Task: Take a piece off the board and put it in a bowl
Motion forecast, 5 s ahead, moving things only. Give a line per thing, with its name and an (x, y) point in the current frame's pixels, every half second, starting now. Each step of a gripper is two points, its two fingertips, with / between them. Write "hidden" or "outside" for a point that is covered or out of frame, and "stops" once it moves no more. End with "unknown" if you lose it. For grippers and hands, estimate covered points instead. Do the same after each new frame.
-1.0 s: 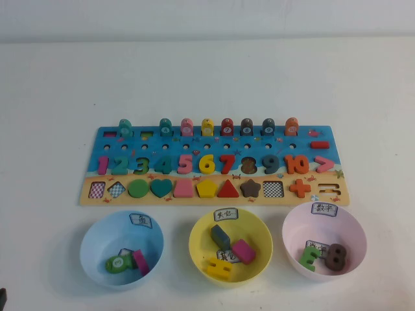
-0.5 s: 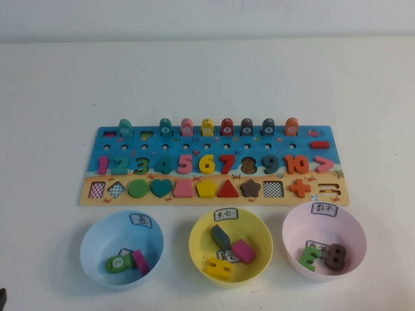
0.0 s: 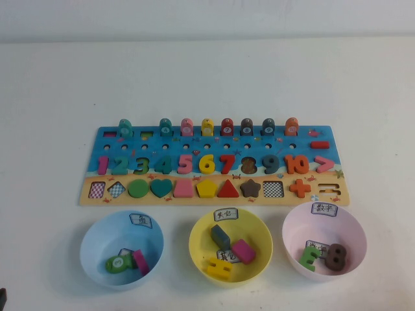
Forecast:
robot's right gripper: outside outside outside outside outside (313, 87)/(313, 87) (311, 116)/(316, 114) (286, 99)/(304, 95) (283, 121)/(300, 117) (283, 126)/(298, 123) (288, 122)/(300, 120)

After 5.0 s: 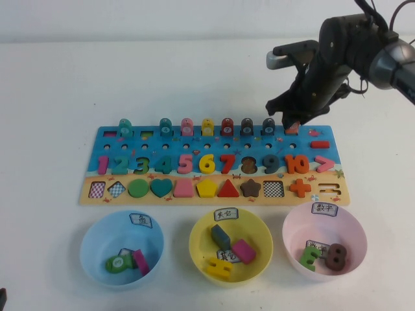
orange fish piece: (292, 126) (298, 91) (314, 89) hidden (208, 234) (142, 236) (113, 243) (108, 246) stops
robot's right gripper: (288, 122)/(300, 120) (294, 89)/(306, 86) (311, 86)/(325, 82) (309, 205)/(322, 197) (192, 234)/(201, 222) (143, 235)/(149, 224) (128, 231)/(139, 214) (170, 183)/(170, 183) (286, 202)/(286, 202) outside outside

